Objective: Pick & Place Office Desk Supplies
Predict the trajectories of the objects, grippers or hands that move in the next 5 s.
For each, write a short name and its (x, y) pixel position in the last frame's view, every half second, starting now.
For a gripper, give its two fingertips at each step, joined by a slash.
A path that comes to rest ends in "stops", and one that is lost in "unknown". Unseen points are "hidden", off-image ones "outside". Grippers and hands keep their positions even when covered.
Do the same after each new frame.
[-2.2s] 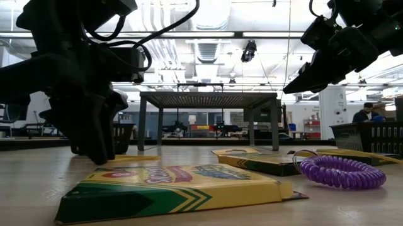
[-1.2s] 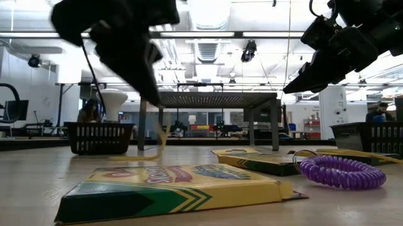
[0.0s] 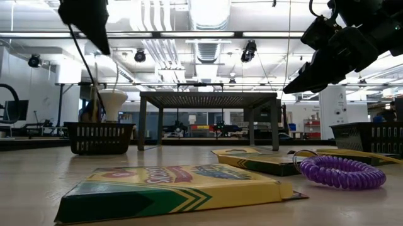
robot's left gripper: (109, 56)/(109, 56) (107, 65)/(109, 69) (173, 44)/(177, 39) (190, 52)/(196, 41) (192, 51)/(199, 38) (192, 51)/(199, 40) (191, 52)/(198, 42) (188, 57)/(194, 48) (188, 58)/(194, 49) (186, 61)/(191, 52) (185, 62)/(190, 54)
robot's right gripper: (287, 90)/(284, 92) (287, 90)/(284, 92) (287, 90)/(284, 92) (287, 90)/(284, 92) (279, 75)/(277, 78) (283, 67)/(281, 74) (376, 108)/(369, 112) outside/(387, 142) outside/(386, 162) outside/(384, 138) outside/(392, 172)

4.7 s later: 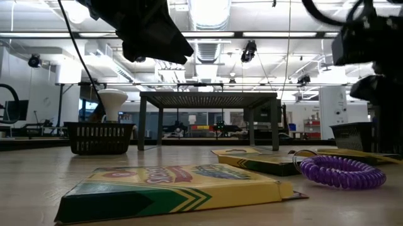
yellow rubber band: (359, 154) (359, 154) (356, 154) (327, 94) (298, 34) (268, 16) (238, 9) (264, 3) (247, 15) (245, 16) (244, 17)
robot's left gripper: (186, 61)/(191, 53) (184, 62)/(190, 55) (184, 62)/(190, 54) (186, 60)/(192, 52) outside outside outside outside outside stops
robot's right gripper: outside/(390, 149) (399, 183)/(384, 176) (380, 177)/(379, 176) (347, 92)/(347, 92) outside outside outside outside outside outside outside

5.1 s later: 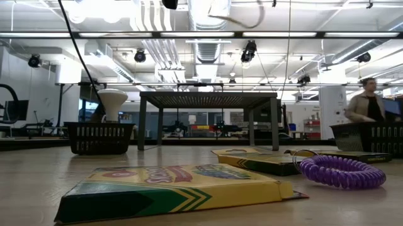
yellow rubber band: (243, 18) (203, 38) (155, 67) (119, 88) (103, 96) (93, 100) hidden hidden hidden hidden hidden
robot's left gripper: outside outside (164, 42)/(164, 42) (125, 73)/(129, 72) (111, 74)/(121, 72) (104, 82)/(106, 83) (117, 78)/(122, 69) (150, 52)/(154, 36) (146, 60)/(150, 44) stops
robot's right gripper: outside outside outside (313, 3)/(302, 16) (309, 20)/(298, 31) (324, 22)/(311, 32) (339, 43)/(326, 54) (332, 86)/(322, 91) (317, 122)/(308, 125) (312, 126)/(303, 132) (300, 120)/(299, 132)

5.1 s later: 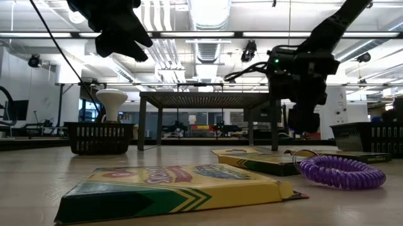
yellow and green crayon box: (343, 156) (343, 156) (342, 156) (341, 156) (350, 158) (351, 159) (351, 159) (351, 159) (351, 159) (351, 159) (348, 158)
robot's left gripper: (147, 60)/(151, 46) (148, 59)/(151, 47) (148, 59)/(152, 47) (148, 59)/(152, 47) (147, 60)/(151, 48) (147, 60)/(151, 48) (153, 56)/(156, 43) (205, 60)/(207, 50) (263, 79)/(269, 80) (321, 114)/(331, 126) (314, 135)/(324, 152)
robot's right gripper: (298, 121)/(296, 132) (309, 140)/(307, 150) (317, 143)/(314, 153) (309, 141)/(304, 151) (310, 147)/(306, 154) (307, 150)/(307, 151) (306, 148)/(306, 148) stops

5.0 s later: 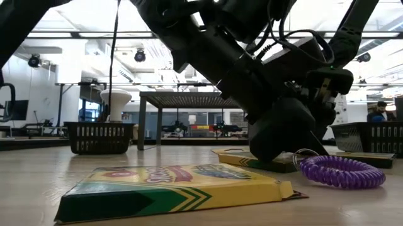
yellow and green crayon box: (348, 158) (345, 158) (353, 157) (356, 157) (360, 137) (363, 117) (366, 97) (370, 111) hidden hidden hidden
robot's left gripper: (314, 135)/(324, 152) (309, 136)/(319, 153) (302, 139)/(312, 156) (301, 136)/(312, 152) (264, 74)/(276, 76) (208, 26)/(220, 25) (197, 43)/(209, 45) (190, 55)/(201, 60) (190, 55)/(201, 60) (190, 56)/(201, 61) (199, 98)/(212, 96)
robot's right gripper: (303, 148)/(303, 148) (299, 145)/(299, 148) (311, 141)/(305, 150) (311, 152)/(310, 152) (301, 133)/(301, 133) (312, 78)/(312, 78) (351, 73)/(351, 73) (355, 101)/(355, 101) (356, 103)/(356, 106) (354, 93)/(354, 96) (325, 84)/(325, 91)

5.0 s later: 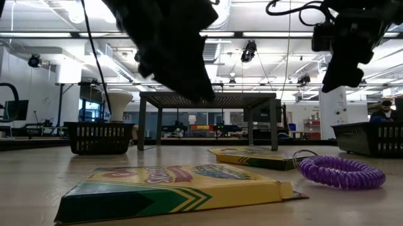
yellow and green crayon box: (261, 158) (261, 158) (261, 158) (262, 158) (265, 151) (273, 120) (280, 103) (285, 99) (286, 98) (292, 98) (285, 112)
robot's left gripper: (199, 98)/(212, 96) (190, 141)/(210, 129) (201, 152)/(222, 135) (219, 157)/(238, 142) (228, 145)/(229, 145) (243, 91)/(243, 91) (252, 73)/(252, 73) (253, 70)/(253, 70) (253, 70)/(253, 70) (254, 69)/(254, 68) (261, 53)/(272, 34)
robot's right gripper: (325, 84)/(325, 91) (332, 91)/(327, 99) (330, 90)/(324, 96) (330, 90)/(324, 96) (331, 91)/(325, 97) (310, 61)/(302, 73) (292, 48)/(276, 65) (269, 68)/(256, 82) (262, 66)/(257, 71) (265, 66)/(265, 66) (277, 75)/(277, 75)

